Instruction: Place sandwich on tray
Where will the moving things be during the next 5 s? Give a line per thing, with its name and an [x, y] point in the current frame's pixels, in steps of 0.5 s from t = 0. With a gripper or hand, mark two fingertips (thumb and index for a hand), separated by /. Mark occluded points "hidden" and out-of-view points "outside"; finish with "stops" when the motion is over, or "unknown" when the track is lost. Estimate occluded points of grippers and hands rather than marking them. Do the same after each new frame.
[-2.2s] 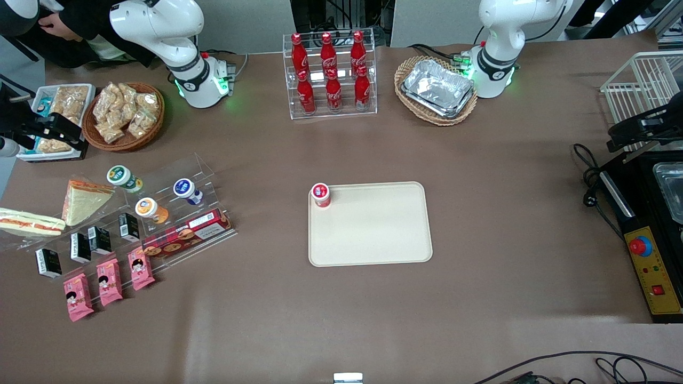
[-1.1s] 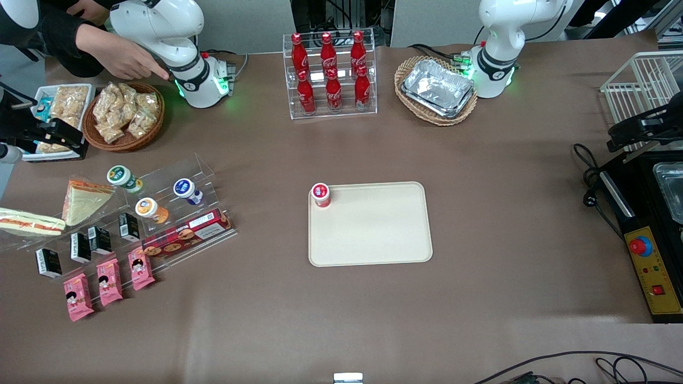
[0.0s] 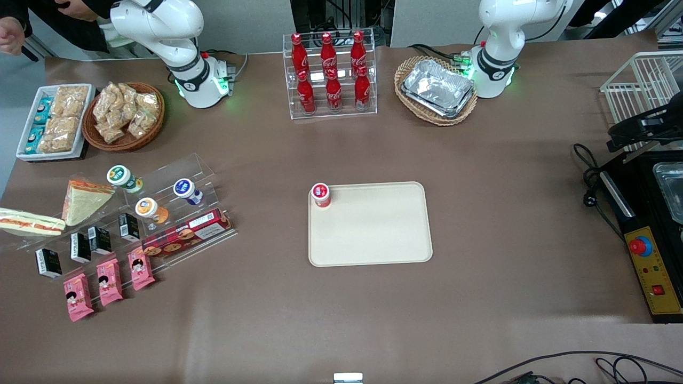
wrapped sandwich with orange filling: [30, 223] [30, 223] [30, 223] [30, 223] [30, 223] [30, 223] [32, 227] [32, 231] [28, 228] [22, 217] [38, 209]
black robot gripper: outside outside outside outside outside [23, 210]/[6, 242] [28, 215]/[14, 243] [27, 219]/[17, 243] [20, 216]/[11, 239] [9, 206]/[3, 229] [21, 195]/[19, 221]
human hand on the left: [20, 41]/[15, 51] [32, 28]/[28, 39] [43, 16]/[41, 26] outside outside outside outside outside outside outside outside

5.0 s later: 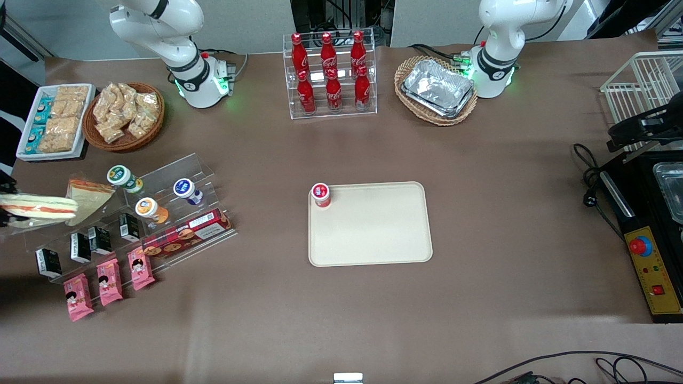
wrapped sandwich with orange filling: [38, 209] [138, 208] [232, 205] [298, 219] [331, 230] [343, 234] [355, 239] [361, 242] [359, 245] stops
black robot gripper: [21, 195]/[19, 221] [119, 194]/[113, 220] [213, 194]/[209, 216] [284, 210]/[281, 228] [322, 223]/[320, 238] [335, 227]/[334, 242] [348, 231]/[347, 245] [355, 235]/[355, 249] [353, 238]/[353, 253] [350, 241]/[351, 258] [315, 237]/[318, 254]
human hand on the left: outside [31, 260]/[44, 250] [41, 198]/[56, 187] [19, 173]/[45, 162] outside outside outside outside outside [9, 306]/[33, 302] outside

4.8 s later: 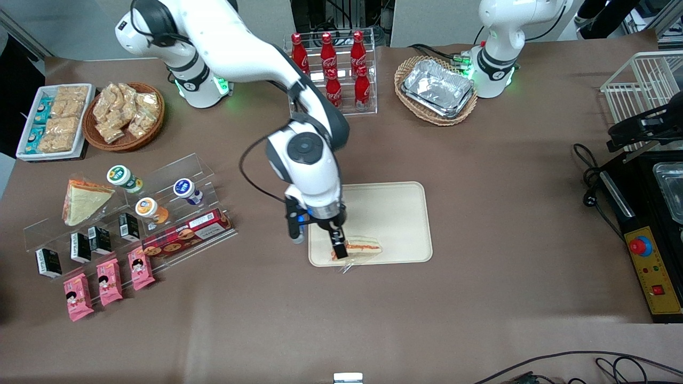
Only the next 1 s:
black robot gripper: [339, 240]/[341, 257] [261, 229]/[265, 247] [179, 215]/[182, 228]

